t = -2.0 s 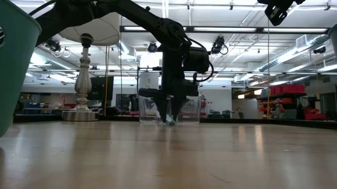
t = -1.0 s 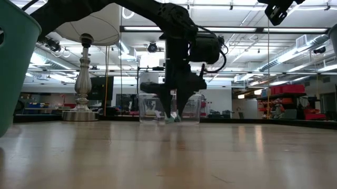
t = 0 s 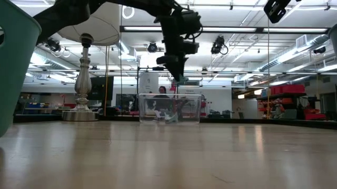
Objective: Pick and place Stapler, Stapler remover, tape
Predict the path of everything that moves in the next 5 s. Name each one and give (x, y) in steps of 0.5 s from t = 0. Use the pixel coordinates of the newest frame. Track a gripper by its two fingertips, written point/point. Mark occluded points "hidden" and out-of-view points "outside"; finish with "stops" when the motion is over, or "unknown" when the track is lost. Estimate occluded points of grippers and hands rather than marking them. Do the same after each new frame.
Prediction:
small teal staple remover: (182, 81) (166, 84) (165, 84) (163, 88) (161, 93) (161, 111) (161, 114) stops
robot's left gripper: (183, 77)/(179, 80) (170, 82)/(170, 84) (167, 84)/(171, 84) (163, 90)/(168, 90) (160, 94)/(166, 94) (158, 94)/(167, 94) (161, 90)/(169, 89) (171, 79)/(174, 78) (184, 52)/(184, 52) outside outside
robot's right gripper: outside outside outside outside outside outside outside (254, 2)/(254, 2) (254, 1)/(254, 1) (252, 2)/(252, 2) (245, 2)/(245, 2)

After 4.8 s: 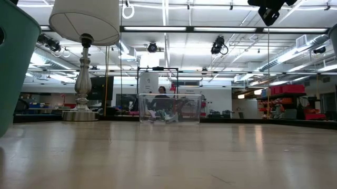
robot's left gripper: outside outside outside outside outside (97, 15)/(97, 15) (90, 21)/(90, 21) (88, 21)/(88, 21) (90, 27)/(90, 27) stops
robot's right gripper: (248, 5)/(248, 5) (245, 2)/(245, 2) (245, 3)/(245, 3) (245, 4)/(245, 4) (245, 5)/(245, 5) (246, 8)/(246, 8) (246, 8)/(246, 8) (246, 8)/(246, 8) (246, 9)/(246, 9) (245, 8)/(245, 8) outside

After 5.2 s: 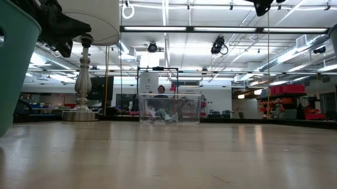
robot's right gripper: (240, 0)/(240, 0) (236, 12)/(236, 12) (250, 39)/(250, 39) (258, 51)/(257, 51) (263, 61)/(263, 61) (266, 57)/(266, 57) (269, 52)/(269, 52) (270, 46)/(270, 46) stops

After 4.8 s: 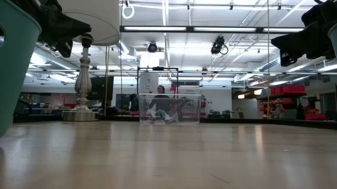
robot's left gripper: (90, 27)/(90, 26) (90, 27)/(90, 26) (90, 27)/(90, 26) (92, 30)/(91, 29) (90, 18)/(89, 17) (86, 1)/(85, 0) (86, 1)/outside (86, 2)/(85, 0) outside (82, 2)/(81, 1) (88, 33)/(87, 32)

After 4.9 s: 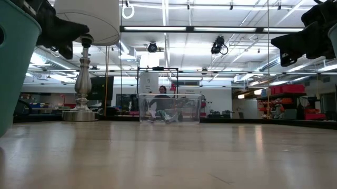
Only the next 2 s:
robot's left gripper: (87, 26)/(87, 25) (87, 44)/(87, 43) stops

